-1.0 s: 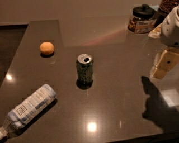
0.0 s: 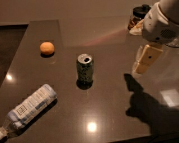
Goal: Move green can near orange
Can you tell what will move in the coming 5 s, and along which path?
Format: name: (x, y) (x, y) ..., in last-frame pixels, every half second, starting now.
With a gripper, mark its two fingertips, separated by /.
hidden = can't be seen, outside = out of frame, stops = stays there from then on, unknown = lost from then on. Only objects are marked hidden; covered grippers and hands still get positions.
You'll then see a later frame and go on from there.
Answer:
green can: (85, 69) (85, 69) (85, 69) (85, 69) (85, 69) (85, 69) (84, 67) (81, 63) (72, 54) (64, 51) (57, 49)
robot gripper: (136, 75)/(130, 32) (115, 75)/(110, 32) (101, 78)/(97, 36) (91, 83)/(88, 42) (86, 84)/(84, 46) (82, 83)/(82, 50) (82, 76)/(82, 52) (78, 67)/(78, 49) (68, 57)/(69, 41) (61, 54)/(62, 39) (53, 51)/(54, 36)

